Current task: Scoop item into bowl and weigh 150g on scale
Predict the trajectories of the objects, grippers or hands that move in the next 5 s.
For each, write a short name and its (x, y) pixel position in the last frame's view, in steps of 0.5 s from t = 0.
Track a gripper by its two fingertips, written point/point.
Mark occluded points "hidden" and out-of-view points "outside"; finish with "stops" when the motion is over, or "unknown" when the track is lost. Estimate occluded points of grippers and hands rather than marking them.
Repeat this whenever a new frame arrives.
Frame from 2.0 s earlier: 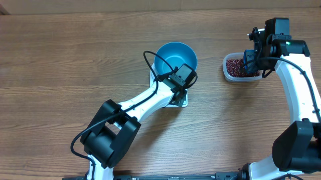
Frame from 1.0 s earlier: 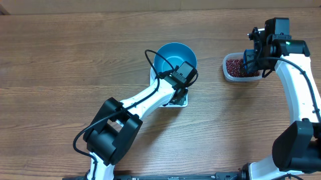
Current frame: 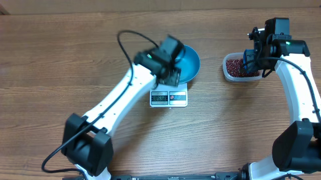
blue bowl: (179, 64) (179, 64) (179, 64) (175, 65) (170, 65) (167, 65) stops
robot's left gripper: (155, 76)/(174, 79) (148, 61)/(171, 61) (157, 72)/(168, 71) (153, 72)/(157, 72) (147, 72)/(150, 71) (149, 69)/(149, 68) (145, 71)/(152, 70) (138, 49)/(159, 45) (107, 34)/(134, 27) (102, 36)/(128, 28) (102, 36)/(128, 28)

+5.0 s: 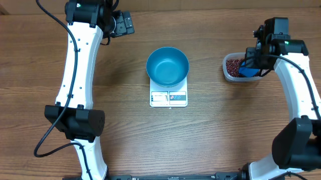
blue measuring scoop: (249, 67) (253, 63) (259, 57) (257, 59) (254, 65) (251, 66) (246, 67) (244, 67) stops
robot's left gripper: (102, 36)/(128, 28) (102, 36)/(128, 28) (102, 36)/(128, 28) (102, 36)/(128, 28) (102, 36)/(128, 28) (102, 36)/(128, 28) (105, 39)/(132, 33) (106, 44)/(134, 40) (139, 65)/(164, 68) (136, 92)/(161, 95) (143, 100)/(166, 105)
robot's right gripper: (250, 61)/(254, 62) (251, 63)/(251, 63) (260, 52)/(260, 52) (257, 58)/(257, 58) (251, 62)/(251, 62) (243, 65)/(243, 65) (239, 65)/(239, 65) (246, 65)/(246, 65) stops

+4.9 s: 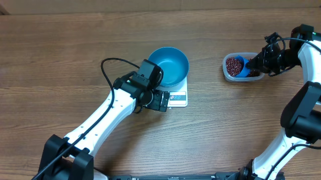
blue measuring scoop: (243, 66) (243, 66) (243, 66) (243, 66) (243, 66) (247, 65) (252, 65) (255, 64) (250, 56) (223, 49) (187, 52)
robot's right gripper: (246, 66)/(246, 66) (247, 66)/(247, 66) (247, 66)/(247, 66) (247, 66)/(247, 66) (247, 66)/(247, 66) (246, 67)/(246, 67) (264, 66)/(264, 66) (265, 66)/(265, 66) (273, 56)/(273, 56) (229, 48)/(229, 48) (194, 50)/(194, 50)

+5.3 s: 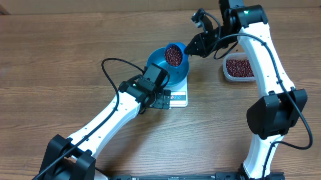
blue measuring scoop: (178, 54) (177, 49) (176, 44) (173, 42) (168, 43) (169, 43) (170, 44) (173, 44) (192, 43) (233, 50) (253, 65)
robot's right gripper: (186, 52)/(186, 52) (183, 45)/(183, 45) (181, 42)/(181, 42) (179, 42)/(179, 42) (172, 44)/(172, 44) (175, 46)/(175, 46) (175, 45)/(175, 45) (178, 45)/(178, 45) (186, 40)/(186, 40) (249, 39)/(249, 39) (250, 61)/(250, 61)

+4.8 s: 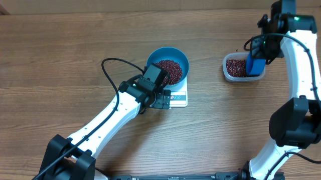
blue measuring scoop: (256, 63) (247, 67) (248, 66) (255, 66) (227, 52) (197, 43) (179, 47) (176, 46) (173, 45) stops
robot's right gripper: (256, 56)/(256, 56) (241, 64)/(241, 64) (253, 63)/(253, 63) (265, 64)/(265, 64) (263, 50)/(263, 50) (201, 42)/(201, 42) (179, 48)/(179, 48) (179, 48)/(179, 48) (179, 46)/(179, 46) (176, 47)/(176, 47) (177, 51)/(177, 51)

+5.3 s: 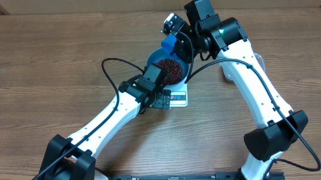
blue measuring scoop: (172, 45) (186, 47) (243, 53) (247, 64) (240, 66) (249, 64) (239, 49) (196, 48) (180, 51) (183, 56) (185, 60)
robot's right gripper: (177, 48)/(177, 48) (194, 44)/(194, 44) (249, 51)/(249, 51) (250, 64)/(250, 64) (243, 64)/(243, 64) (256, 61)/(256, 61) (248, 48)/(248, 48) (199, 44)/(199, 44) (176, 51)/(176, 51) (181, 49)/(181, 49) (181, 48)/(181, 48)

